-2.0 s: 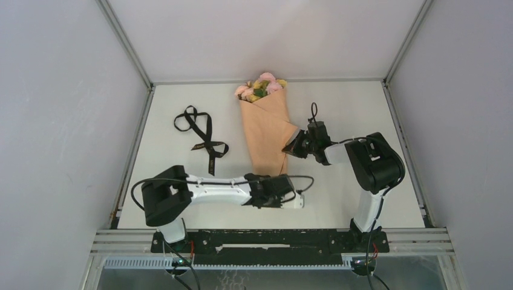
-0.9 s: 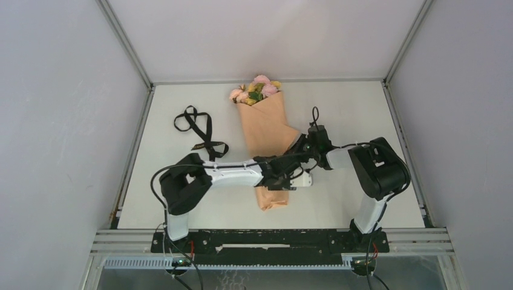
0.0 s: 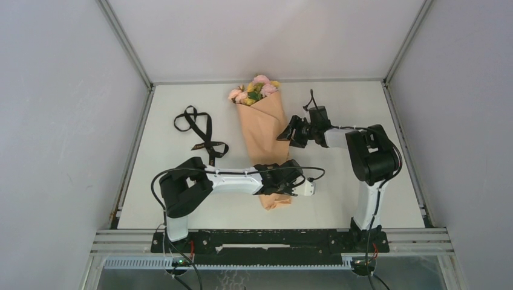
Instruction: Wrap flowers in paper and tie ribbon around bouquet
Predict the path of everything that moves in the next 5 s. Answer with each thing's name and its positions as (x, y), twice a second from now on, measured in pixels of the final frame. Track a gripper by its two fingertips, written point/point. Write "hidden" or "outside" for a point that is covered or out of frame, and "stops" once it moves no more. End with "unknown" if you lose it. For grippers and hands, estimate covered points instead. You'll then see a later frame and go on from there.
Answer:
flower bouquet in peach paper: (265, 137) (265, 140) (265, 140) (265, 141) (265, 142) (265, 142) (266, 141) (265, 139) (264, 135) (264, 129) (264, 126)
black ribbon: (203, 135) (203, 135) (203, 135) (203, 135) (206, 135) (209, 150) (220, 173) (232, 178) (237, 176) (237, 176) (255, 175)
robot's left gripper: (281, 172)/(280, 184) (261, 150)/(266, 168) (206, 147)/(215, 158) (214, 149)/(219, 163) (223, 152)/(223, 152) (177, 97)/(177, 97) (221, 160)/(221, 160) (271, 223)/(271, 223) (297, 227)/(297, 227) (301, 207)/(301, 207) (312, 171)/(303, 189)
robot's right gripper: (278, 139)/(286, 144) (281, 148)/(281, 148) (281, 150)/(281, 150) (281, 151)/(281, 151) (282, 151)/(282, 151) (284, 151)/(284, 151) (285, 148)/(285, 148) (281, 141)/(281, 141) (278, 127)/(278, 127) stops

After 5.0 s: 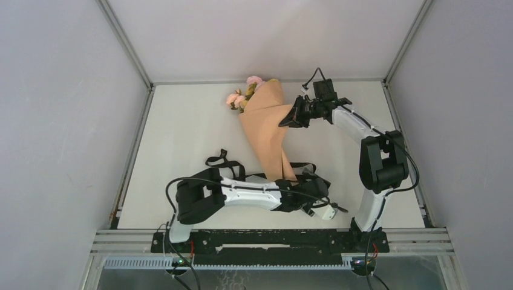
flower bouquet in peach paper: (264, 126) (264, 127) (266, 134) (267, 141) (267, 141) (267, 141) (263, 144) (257, 149) stops
black ribbon: (256, 175) (254, 175) (248, 175) (244, 175) (244, 175) (241, 170) (238, 162) (244, 172) (244, 172) (244, 171) (261, 169)
robot's left gripper: (312, 173)/(302, 192) (309, 195)/(296, 218) (228, 137)/(236, 153) (237, 157)/(235, 171) (241, 160)/(237, 168) (237, 138)/(237, 138) (230, 106)/(230, 106) (260, 152)/(260, 152) (261, 162)/(261, 162) stops
robot's right gripper: (280, 125)/(280, 125) (281, 127)/(281, 127) (280, 138)/(280, 138) (280, 142)/(280, 142) (281, 142)/(281, 142) (282, 144)/(282, 144) (275, 143)/(275, 143) (266, 153)/(266, 153) (284, 159)/(291, 160) (289, 183)/(297, 183) (338, 147)/(338, 147)

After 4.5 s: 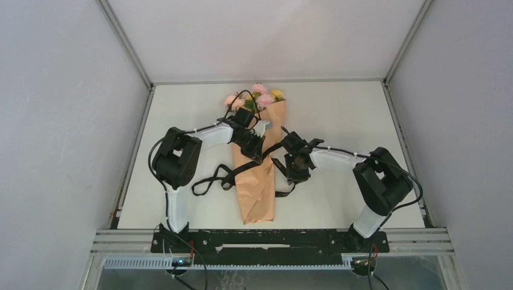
black ribbon: (244, 171) (263, 168) (274, 167) (257, 172) stops
robot's left gripper: (261, 162)/(261, 162) (260, 161)/(260, 161) (260, 160)/(260, 160) (261, 159)/(261, 159) (247, 133)/(247, 133) (267, 153)/(267, 153) (269, 132)/(269, 132) (265, 144)/(265, 144) (254, 135)/(262, 140) (254, 155)/(250, 173) (250, 165)/(250, 165)
robot's right gripper: (290, 183)/(295, 183) (350, 141)/(350, 141) (308, 119)/(308, 119) (252, 179)/(252, 179) (261, 166)/(261, 166) (252, 153)/(256, 154) (264, 157)/(268, 158) (260, 160)/(265, 160) stops

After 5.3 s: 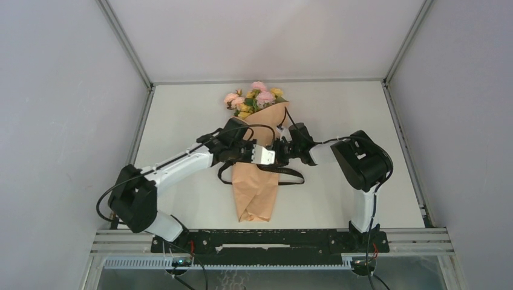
robot's left gripper: (252, 154)/(252, 154) (255, 150)/(255, 150) (255, 151)/(255, 151) (255, 153)/(255, 153) (256, 154)/(256, 154) (258, 156)/(258, 156) (242, 147)/(245, 160) (218, 152)/(220, 161) (223, 159)/(224, 172) (226, 169)/(226, 176) (220, 170)/(220, 170)
robot's right gripper: (261, 165)/(262, 165) (267, 176)/(268, 176) (282, 159)/(284, 159) (256, 167)/(261, 166) (254, 158)/(261, 158) (258, 158)/(258, 158) (265, 163)/(265, 163) (265, 165)/(265, 165) (266, 164)/(266, 164) (268, 164)/(268, 164) (270, 161)/(270, 161)

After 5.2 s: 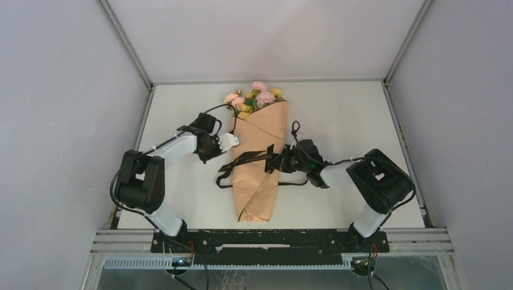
flower bouquet in peach paper: (257, 146) (257, 146) (257, 146) (257, 146) (257, 146) (257, 146) (261, 139) (263, 135) stops
black ribbon: (256, 164) (258, 165) (258, 165) (256, 165) (254, 164) (252, 163) (262, 164) (269, 165) (269, 165) (262, 166) (255, 166)
robot's left gripper: (211, 159)/(211, 159) (233, 161)/(232, 175) (233, 166)/(233, 168) (222, 165)/(223, 167) (217, 161)/(217, 161) (209, 148)/(209, 148) (181, 148)/(181, 148) (146, 156)/(146, 156) (143, 157)/(143, 157) (143, 158)/(143, 158) (199, 131)/(199, 131)
robot's right gripper: (270, 163)/(270, 163) (271, 166)/(271, 166) (271, 166)/(271, 166) (273, 165)/(273, 165) (273, 166)/(273, 166) (281, 179)/(281, 179) (358, 164)/(358, 164) (372, 175)/(372, 175) (374, 169)/(374, 169) (365, 164)/(365, 164) (297, 131)/(297, 131)

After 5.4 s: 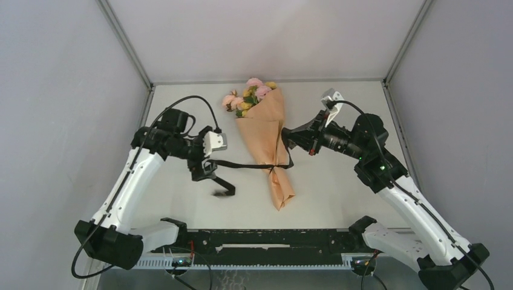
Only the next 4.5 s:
robot's left gripper: (213, 153)/(216, 176) (275, 151)/(272, 174) (296, 147)/(294, 167) (297, 162)/(297, 162) (277, 143)/(277, 143) (274, 142)/(274, 142) (274, 129)/(274, 129) (268, 131)/(268, 131) (269, 129)/(269, 129) (232, 135)/(241, 151)
robot's right gripper: (284, 134)/(284, 134) (275, 136)/(275, 136) (284, 132)/(284, 132) (297, 122)/(297, 122) (286, 166)/(294, 163) (272, 183)/(273, 183) (255, 193)/(255, 193) (250, 180)/(258, 172) (254, 151)/(266, 145) (261, 147)/(261, 147)

